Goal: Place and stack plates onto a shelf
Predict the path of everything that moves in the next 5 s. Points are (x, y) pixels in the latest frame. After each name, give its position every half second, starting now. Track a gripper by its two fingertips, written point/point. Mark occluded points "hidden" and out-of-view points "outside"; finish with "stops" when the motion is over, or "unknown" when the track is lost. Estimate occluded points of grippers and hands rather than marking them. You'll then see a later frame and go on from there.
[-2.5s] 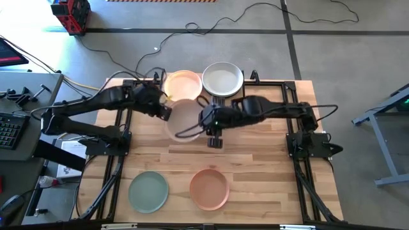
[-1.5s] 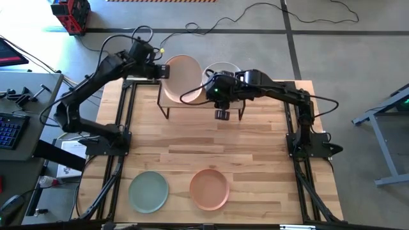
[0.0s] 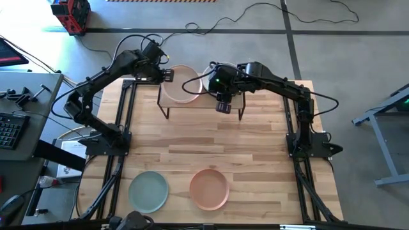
robot's left gripper: (163, 81)/(163, 81) (164, 81)/(164, 81) (164, 81)/(165, 81) (165, 82)/(165, 82) (165, 81)/(167, 82) (164, 81)/(167, 81) (171, 88)/(174, 88) (173, 89)/(176, 89) (173, 84)/(176, 85) (161, 103)/(163, 105) (154, 130)/(155, 132)
robot's right gripper: (218, 96)/(219, 90) (218, 96)/(219, 90) (218, 96)/(219, 90) (218, 96)/(219, 90) (218, 96)/(219, 90) (218, 96)/(219, 90) (218, 96)/(220, 90) (219, 96)/(220, 91) (219, 100)/(220, 95) (219, 122)/(220, 116) (220, 153)/(220, 147)

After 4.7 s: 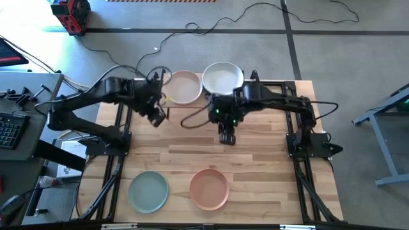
terracotta plate: (209, 189) (209, 189) (209, 189) (209, 189) (210, 189) (210, 190) (209, 189) (210, 181) stops
robot's left gripper: (158, 115)/(160, 117) (152, 137)/(154, 140) (157, 152)/(158, 154) (158, 163)/(160, 166) (170, 171)/(171, 174) (175, 169)/(176, 171) stops
robot's right gripper: (219, 132)/(220, 127) (222, 170)/(221, 164) (223, 198)/(221, 192) (226, 203)/(223, 197) (227, 203)/(224, 197) (230, 200)/(227, 195) (228, 199)/(225, 194) (222, 199)/(221, 198) (218, 198)/(218, 198) (222, 200)/(220, 197) (222, 200)/(220, 195)

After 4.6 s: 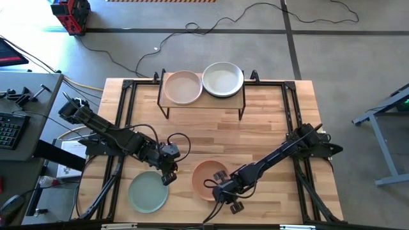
terracotta plate: (211, 181) (211, 181) (210, 179) (207, 175) (206, 166) (201, 158) (202, 157) (203, 158) (202, 154) (203, 153) (196, 155)
robot's left gripper: (176, 168)/(177, 171) (176, 168)/(177, 171) (176, 168)/(177, 171) (176, 165)/(178, 168) (180, 156)/(182, 158) (182, 149)/(184, 151) (183, 148)/(185, 150) (182, 148)/(184, 150) (182, 148)/(184, 150) (184, 147)/(184, 147) (182, 145)/(182, 145)
robot's right gripper: (222, 200)/(220, 196) (222, 199)/(220, 195) (220, 197)/(220, 197) (215, 192)/(215, 192) (214, 183)/(214, 183) (208, 177)/(208, 177) (208, 174)/(208, 174) (210, 176)/(210, 176) (207, 172)/(207, 172) (208, 173)/(208, 173) (209, 174)/(208, 170)

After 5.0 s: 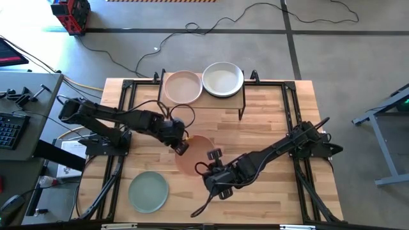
terracotta plate: (196, 155) (193, 136) (189, 112) (182, 83) (179, 71) (181, 76) (181, 81) (183, 85) (183, 86) (183, 88) (184, 92)
robot's left gripper: (182, 145)/(182, 145) (180, 132)/(180, 132) (171, 103)/(171, 103) (166, 78)/(166, 78) (161, 69)/(161, 69) (163, 73)/(164, 73) (164, 79)/(164, 79) (166, 83)/(166, 83) stops
robot's right gripper: (209, 174)/(208, 170) (215, 155)/(214, 149) (224, 122)/(223, 117) (228, 104)/(228, 99) (228, 96)/(229, 91) stops

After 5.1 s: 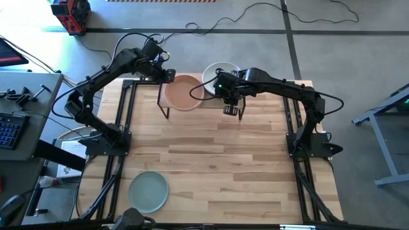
robot's left gripper: (167, 83)/(170, 83) (170, 81)/(173, 81) (177, 89)/(180, 90) (179, 92)/(182, 92) (175, 86)/(178, 86) (177, 78)/(180, 79) (160, 106)/(162, 108) (148, 134)/(150, 137) (139, 151)/(141, 155) (146, 168)/(146, 171) (146, 171)/(146, 174)
robot's right gripper: (227, 98)/(228, 94) (227, 98)/(228, 94) (227, 98)/(228, 94) (227, 98)/(228, 94) (227, 98)/(228, 94) (227, 98)/(228, 94) (223, 109)/(225, 104) (227, 123)/(228, 119) (225, 140)/(227, 136) (226, 150)/(229, 145) (226, 150)/(228, 146)

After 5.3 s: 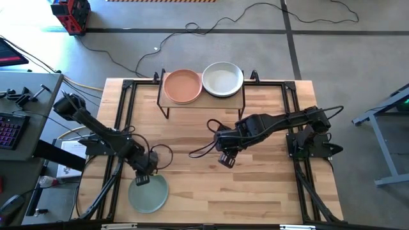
green plate: (148, 192) (148, 190) (149, 191) (153, 190) (168, 166) (180, 143) (181, 122) (176, 91) (178, 79) (180, 78) (182, 81)
robot's left gripper: (145, 171)/(146, 174) (145, 170)/(145, 173) (146, 172)/(146, 173) (146, 173)/(146, 174) (155, 158)/(155, 158) (164, 140)/(164, 140) (163, 119)/(163, 119) (156, 90)/(156, 90) (158, 77)/(158, 77) (161, 78)/(161, 78) (164, 81)/(164, 81)
robot's right gripper: (226, 150)/(228, 146) (225, 150)/(228, 146) (224, 151)/(226, 146) (221, 146)/(224, 142) (216, 130)/(221, 124) (207, 113)/(211, 107) (201, 95)/(204, 89) (204, 85)/(208, 79) (210, 74)/(214, 69) (213, 77)/(218, 72) (214, 78)/(218, 72)

